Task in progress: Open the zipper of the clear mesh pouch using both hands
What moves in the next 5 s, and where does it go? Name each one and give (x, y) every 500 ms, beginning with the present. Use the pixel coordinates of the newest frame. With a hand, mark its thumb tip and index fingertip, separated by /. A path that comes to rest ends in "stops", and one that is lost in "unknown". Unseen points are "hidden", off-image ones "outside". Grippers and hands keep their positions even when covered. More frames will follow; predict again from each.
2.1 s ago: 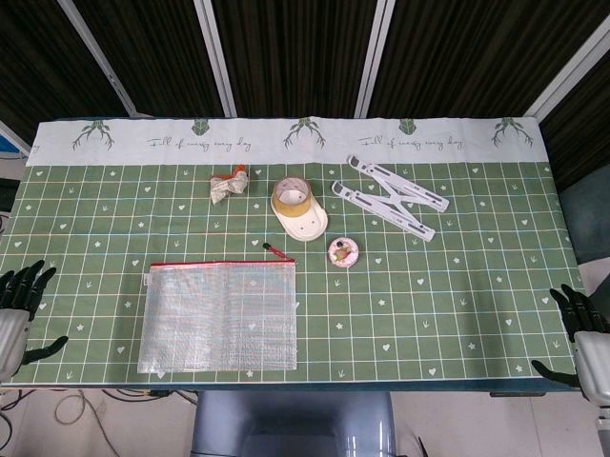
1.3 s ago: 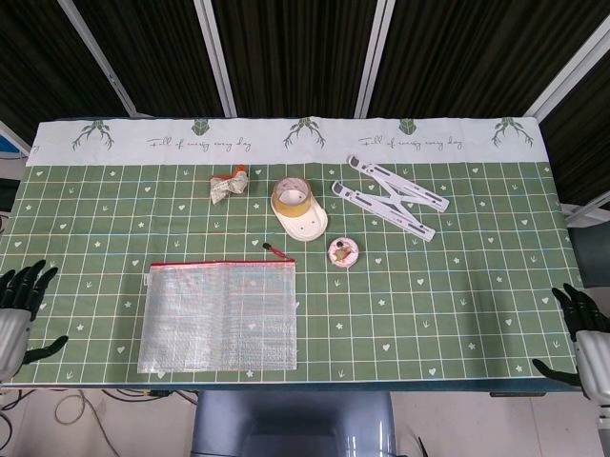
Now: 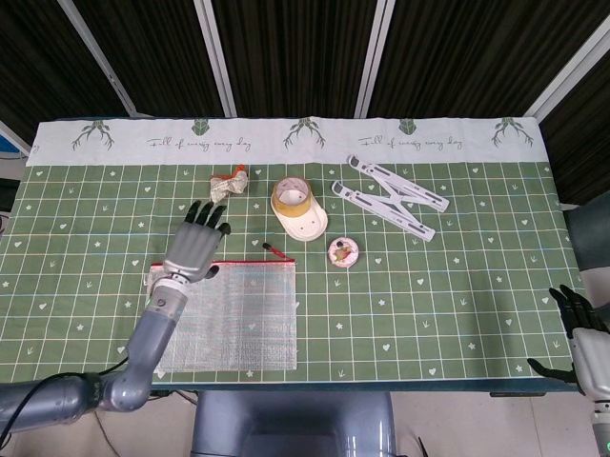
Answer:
clear mesh pouch with red zipper: (220, 316) (220, 316) (220, 316) (220, 316) (220, 316) (220, 316) (220, 315) (227, 308) (248, 297) (259, 293) (265, 291)
left robot hand: (218, 268)/(229, 231) (240, 254)/(254, 223) (260, 249)/(268, 224) (269, 248)/(281, 231) (271, 248)/(284, 234) (271, 247)/(282, 236) (276, 242)/(288, 231) (289, 230)/(301, 216) (307, 222)/(321, 206) (317, 221)/(331, 206) (322, 219)/(336, 204)
right robot hand: (528, 359)/(550, 289) (528, 359)/(550, 289) (528, 360)/(551, 289) (528, 360)/(552, 289) (528, 360)/(552, 289) (527, 360)/(551, 290) (524, 361)/(547, 290) (515, 360)/(538, 289) (472, 336)/(497, 271) (414, 296)/(435, 246) (352, 272)/(361, 242)

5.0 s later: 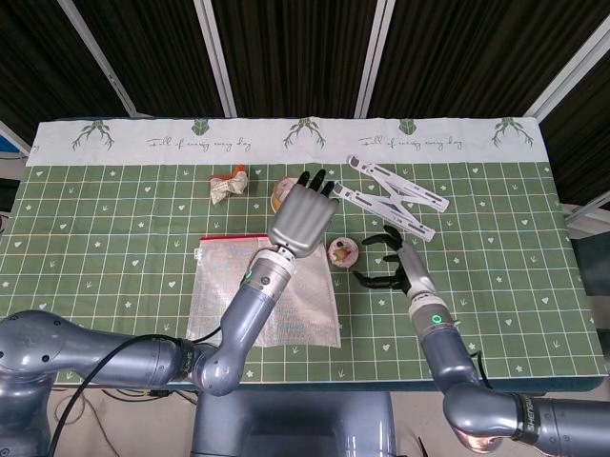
clear mesh pouch with red zipper: (265, 291) (271, 290) (272, 289) (272, 289) (273, 289) (274, 289) (278, 288) (289, 283) (286, 279) (290, 264) (291, 251)
left robot hand: (321, 219)/(335, 204) (326, 218)/(340, 202) (327, 218)/(342, 203) (328, 218)/(342, 203) (327, 218)/(342, 203) (324, 218)/(339, 203) (313, 220)/(327, 204) (296, 216)/(310, 201) (281, 213)/(295, 197) (251, 204)/(260, 189) (211, 201)/(218, 184)
right robot hand: (354, 272)/(362, 242) (335, 265)/(340, 245) (325, 257)/(332, 242) (321, 251)/(327, 242) (324, 248)/(328, 244) (326, 246)/(331, 244) (324, 244)/(330, 242) (328, 240)/(333, 239) (322, 235)/(327, 235) (341, 224)/(346, 223) (362, 218)/(367, 218)

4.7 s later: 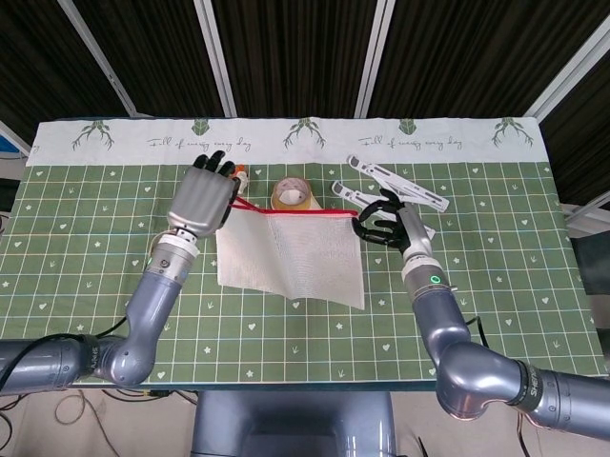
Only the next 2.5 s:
clear mesh pouch with red zipper: (291, 252) (291, 249) (298, 246) (273, 258) (274, 270) (275, 279)
left robot hand: (232, 200)/(237, 184) (193, 203)/(201, 184) (165, 206)/(172, 187) (168, 229)/(175, 189) (147, 266)/(152, 212) (130, 295)/(133, 230)
right robot hand: (354, 219)/(358, 219) (369, 217)/(375, 217) (382, 212)/(387, 212) (374, 224)/(389, 194) (409, 258)/(430, 207) (437, 286)/(462, 217)

